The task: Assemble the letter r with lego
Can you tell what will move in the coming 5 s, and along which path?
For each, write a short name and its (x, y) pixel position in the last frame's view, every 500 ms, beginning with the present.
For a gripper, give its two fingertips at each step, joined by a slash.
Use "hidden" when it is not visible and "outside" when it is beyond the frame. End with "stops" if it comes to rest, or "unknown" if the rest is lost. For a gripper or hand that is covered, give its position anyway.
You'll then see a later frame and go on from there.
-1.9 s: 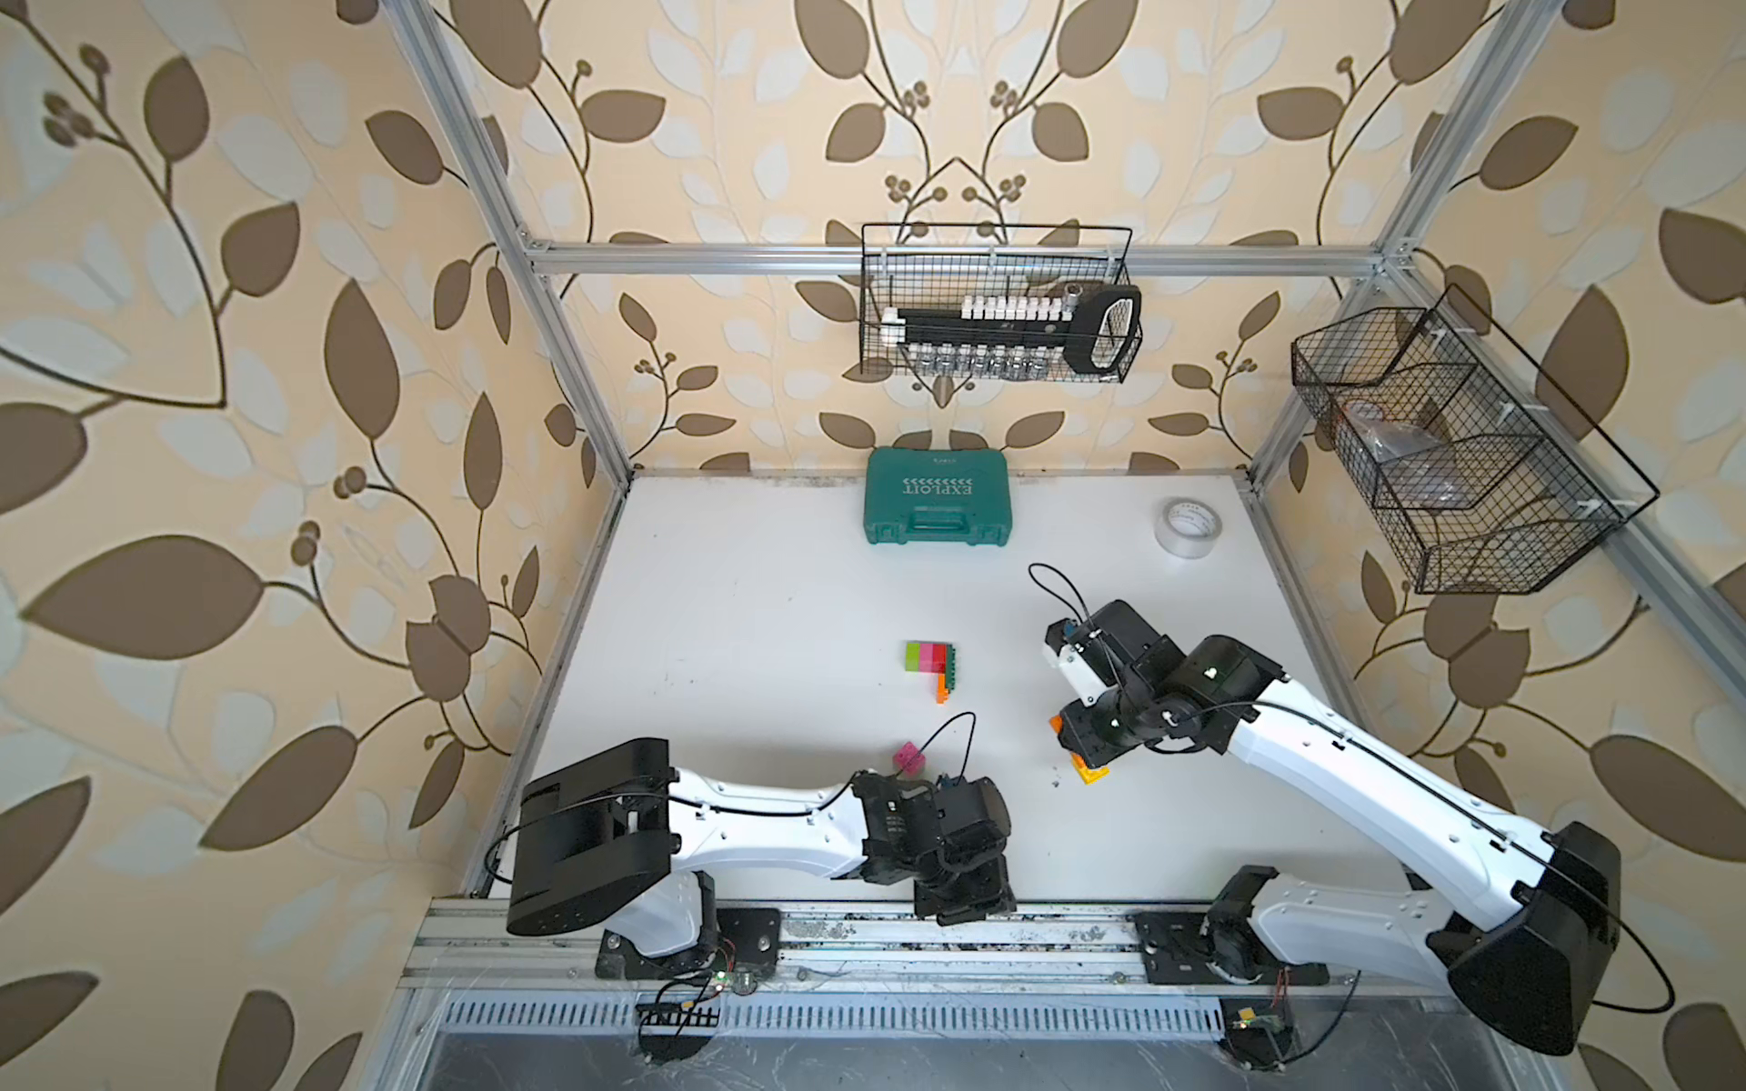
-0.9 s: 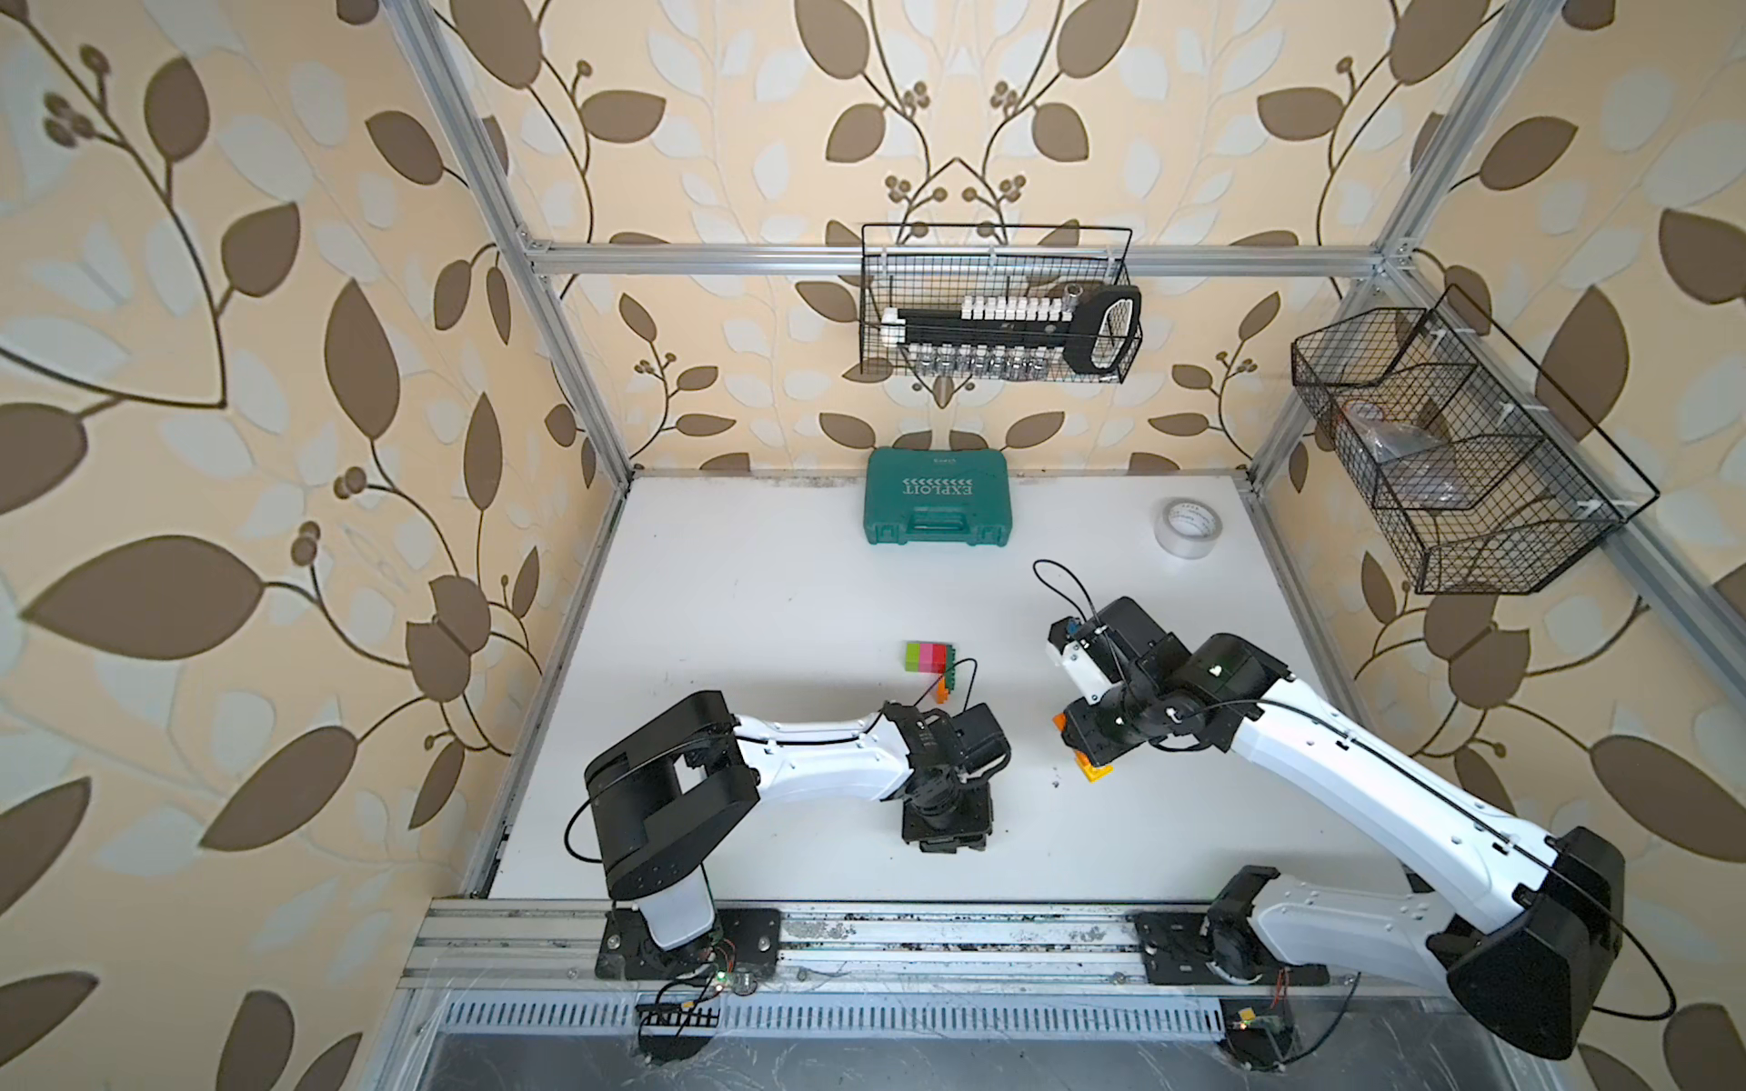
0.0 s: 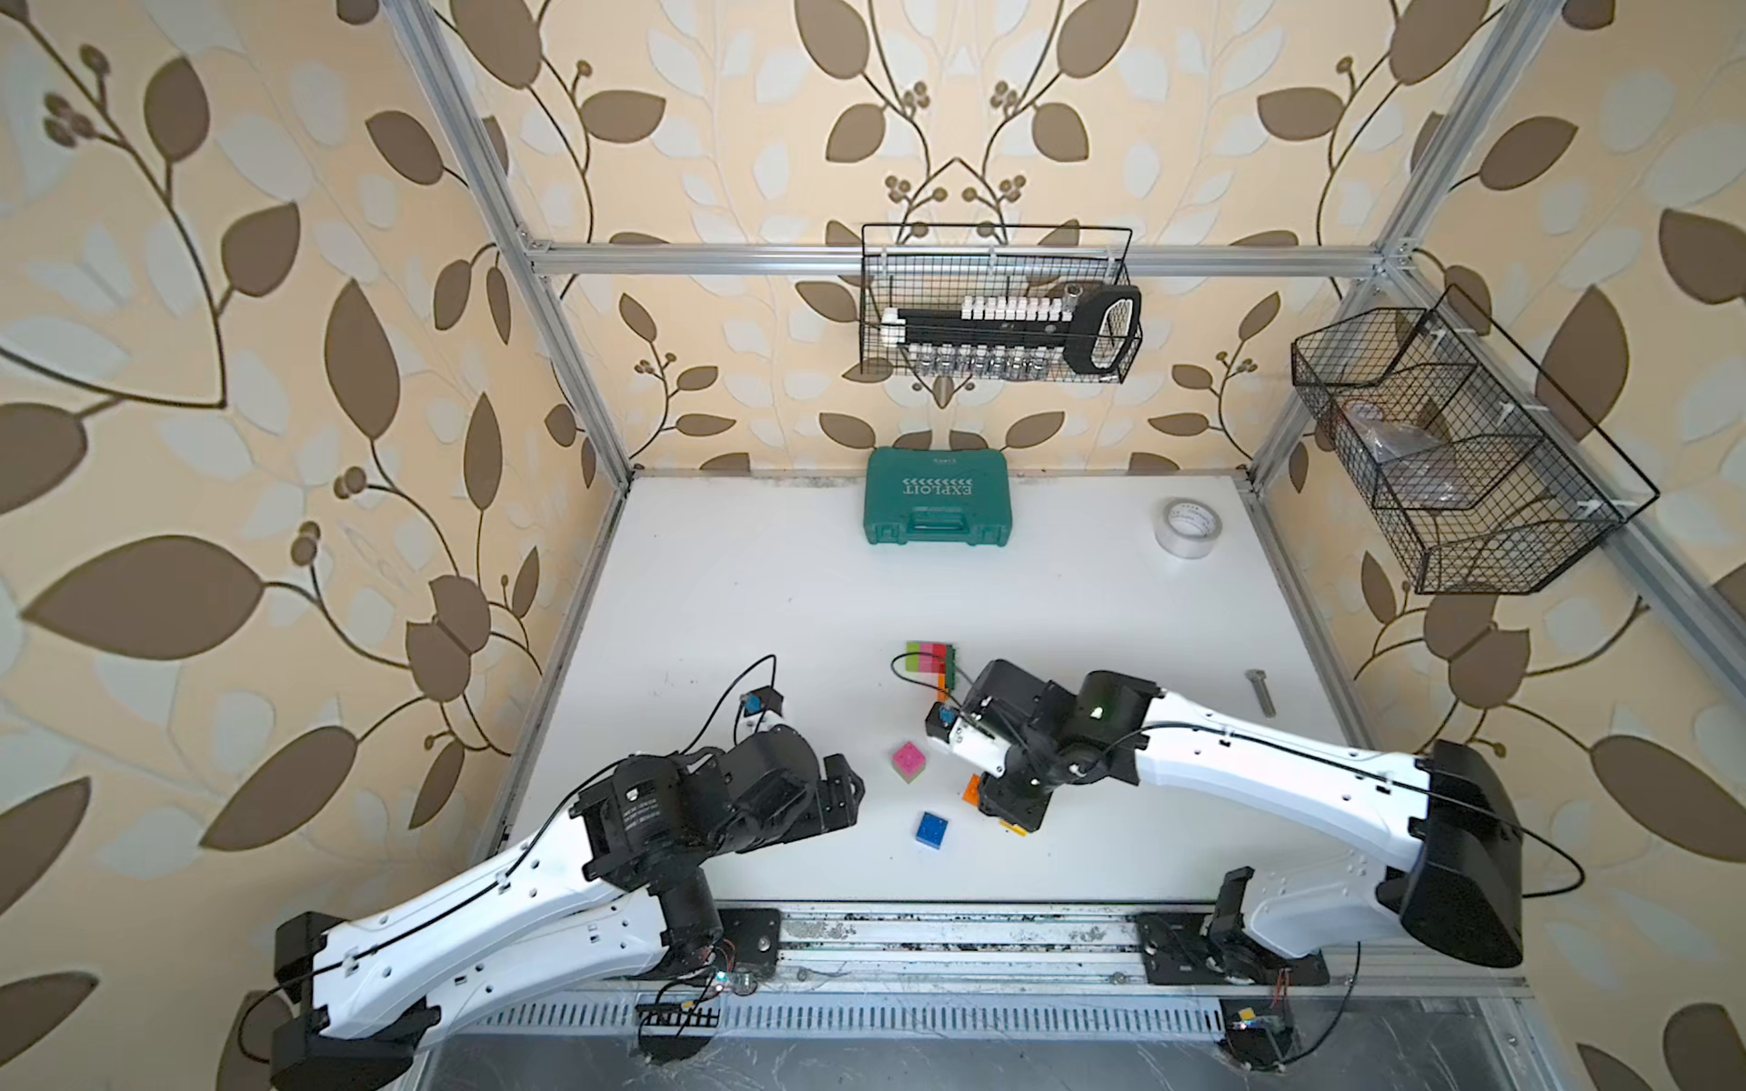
orange and yellow lego piece: (999, 805) (975, 822) (955, 836) stops
robot's left gripper: (790, 807)/(860, 788) (780, 837)/(850, 812) (755, 828)/(817, 796) stops
robot's right gripper: (986, 804)/(993, 789) (948, 840)/(953, 824) (934, 835)/(940, 819) (934, 830)/(940, 814) (939, 834)/(945, 818) stops

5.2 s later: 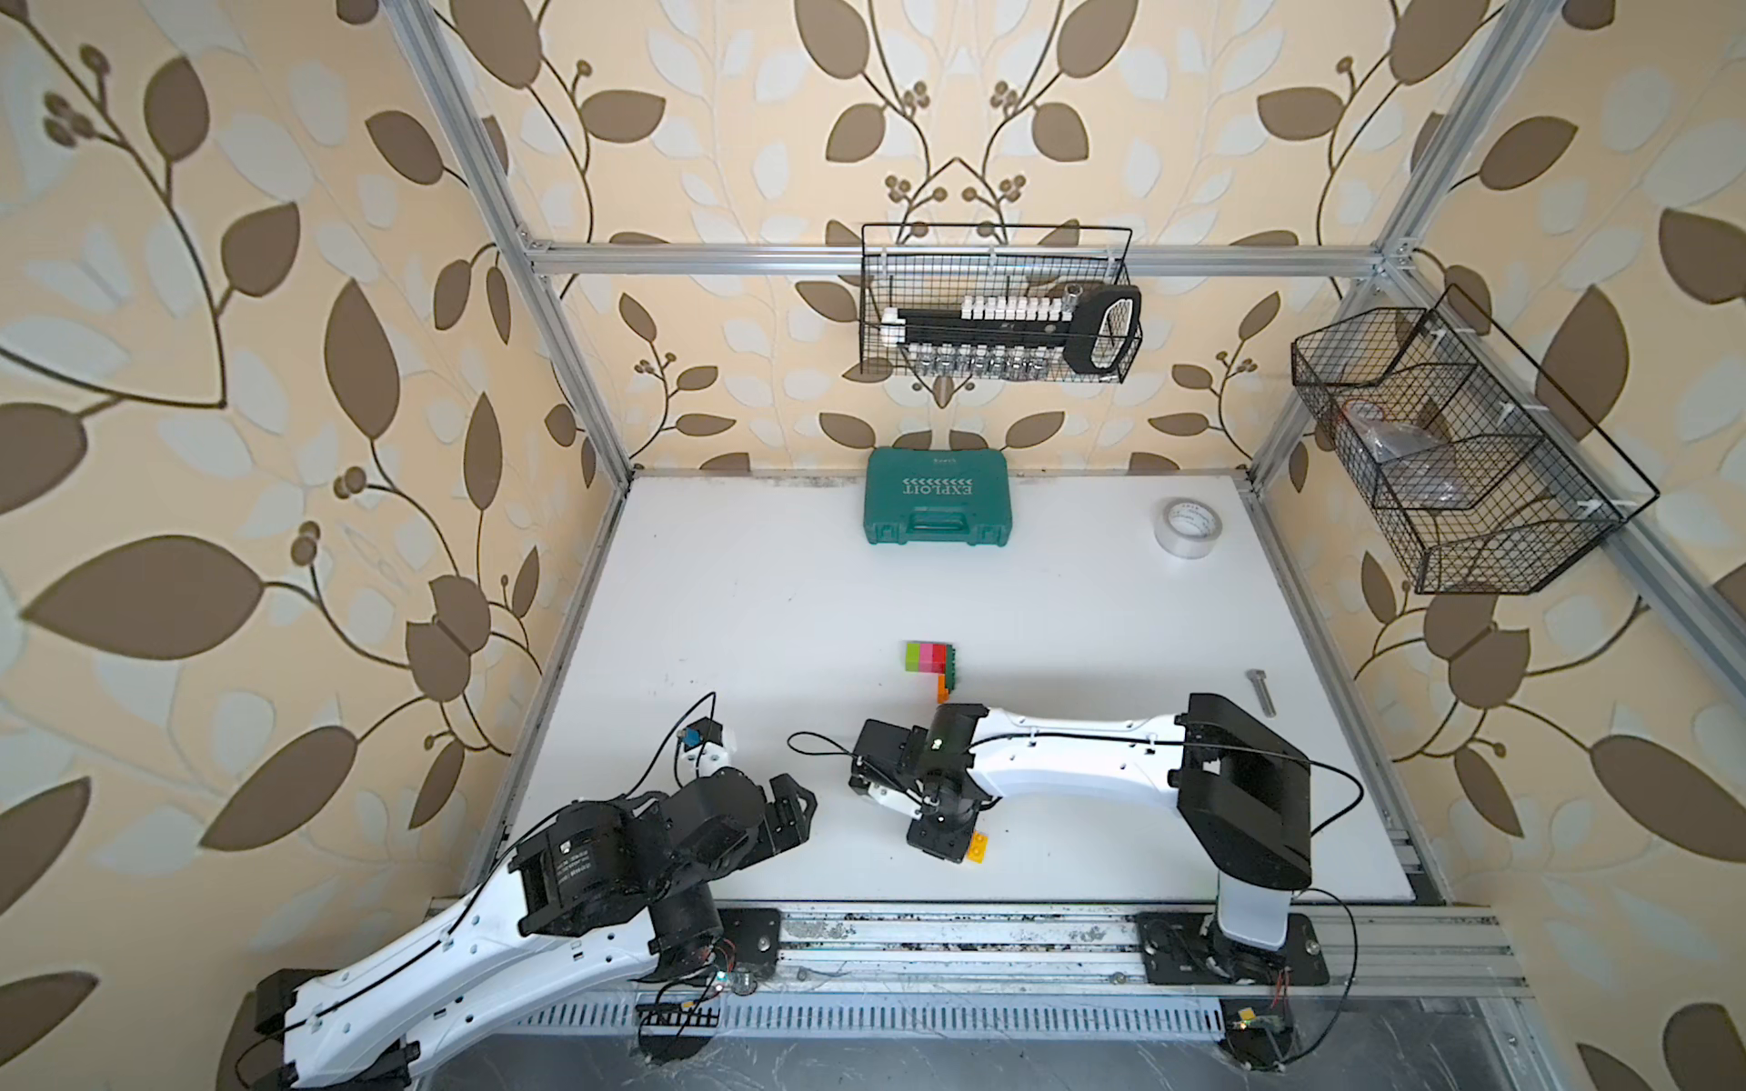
orange and yellow lego piece: (958, 840) (971, 812) (952, 752) (933, 756) (925, 758) stops
robot's left gripper: (745, 830)/(812, 802) (743, 825)/(813, 796) (779, 808)/(849, 779) (811, 795)/(874, 766) (807, 811)/(865, 782) stops
robot's right gripper: (944, 842)/(949, 826) (960, 814)/(967, 799) (935, 744)/(945, 731) (916, 749)/(926, 737) (914, 757)/(925, 745) stops

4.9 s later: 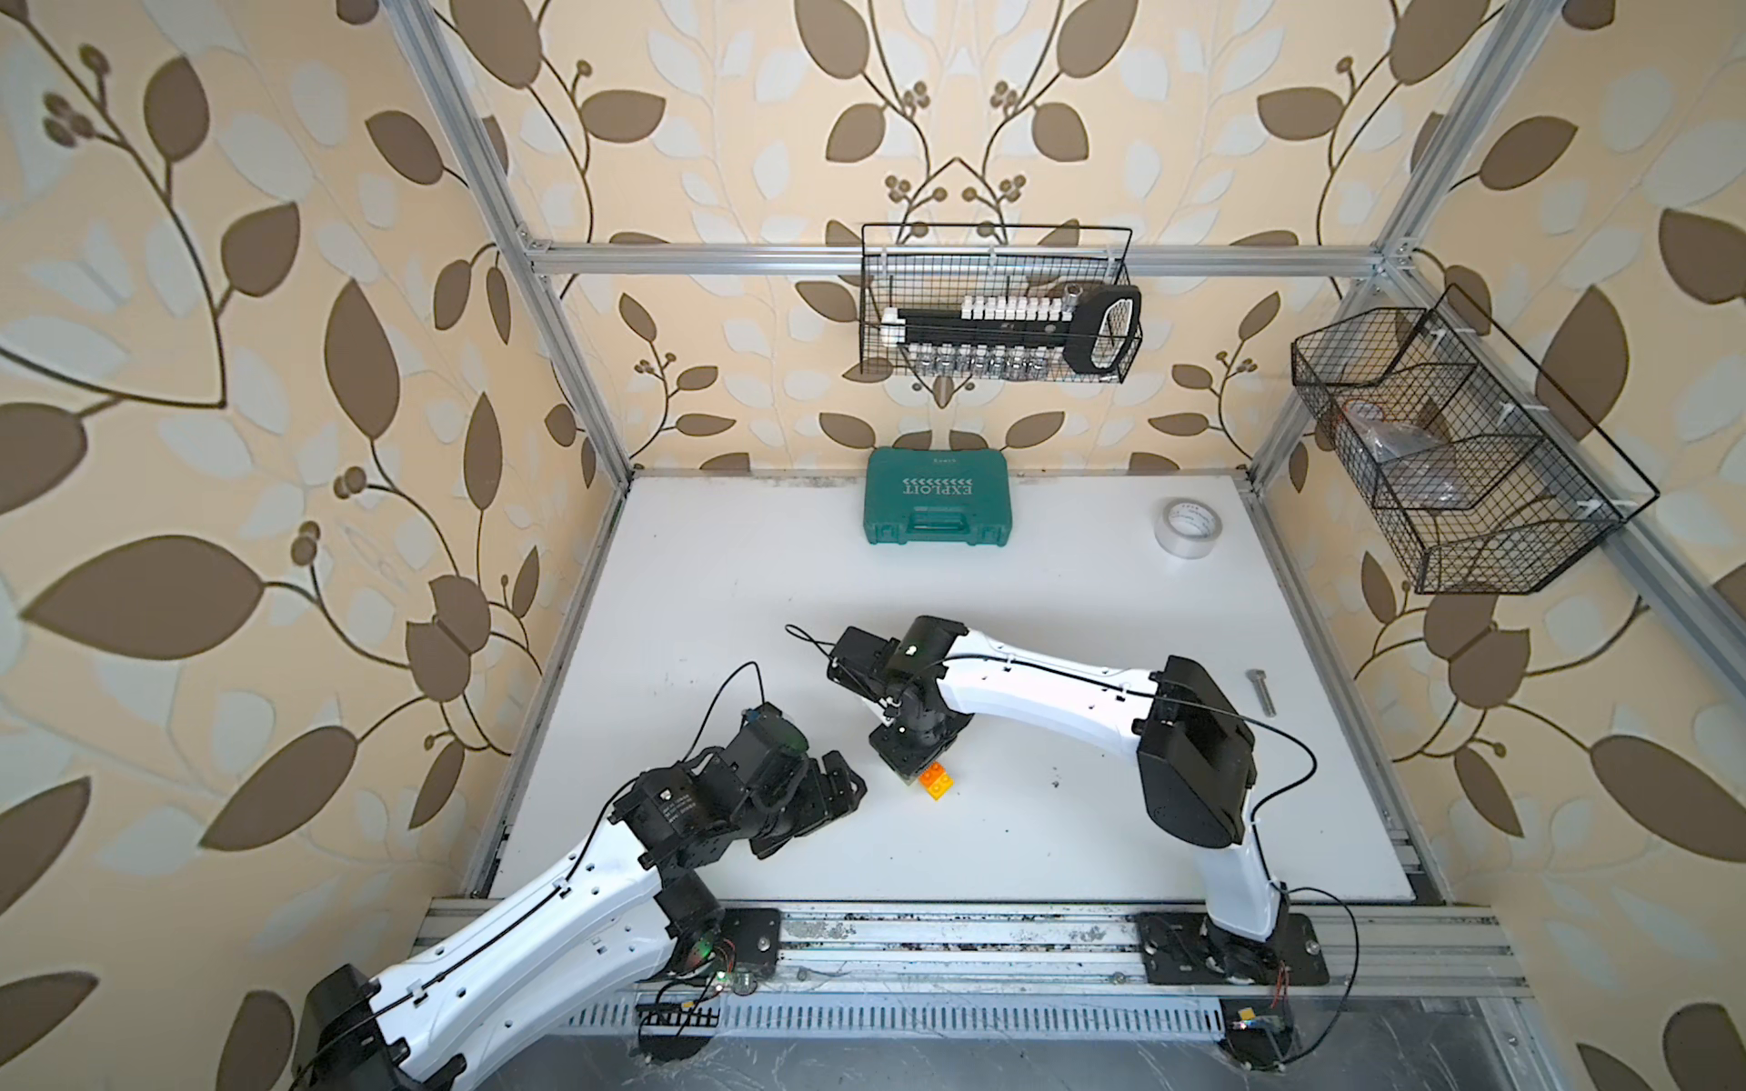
orange and yellow lego piece: (919, 766) (919, 766) (919, 764) (977, 758) (942, 769) (927, 769) stops
blue lego brick: hidden hidden hidden (952, 750) (920, 756) stops
pink and green lego stack: (908, 761) (908, 761) (908, 761) (947, 764) (906, 772) (889, 769) stops
robot's left gripper: (804, 818)/(863, 786) (805, 822)/(863, 790) (801, 825)/(861, 792) (806, 809)/(870, 778) (812, 797)/(879, 767) (795, 805)/(863, 775) (760, 725)/(837, 718) (756, 631)/(831, 645) (680, 640)/(749, 621) stops
robot's right gripper: (912, 766)/(923, 756) (913, 768)/(924, 757) (914, 762)/(926, 752) (964, 749)/(975, 745) (932, 753)/(939, 754) (921, 750)/(939, 756) (963, 703)/(1004, 687) (1078, 633)/(1144, 610) (1139, 645)/(1209, 647) (1129, 627)/(1194, 628) (1125, 625)/(1189, 624)

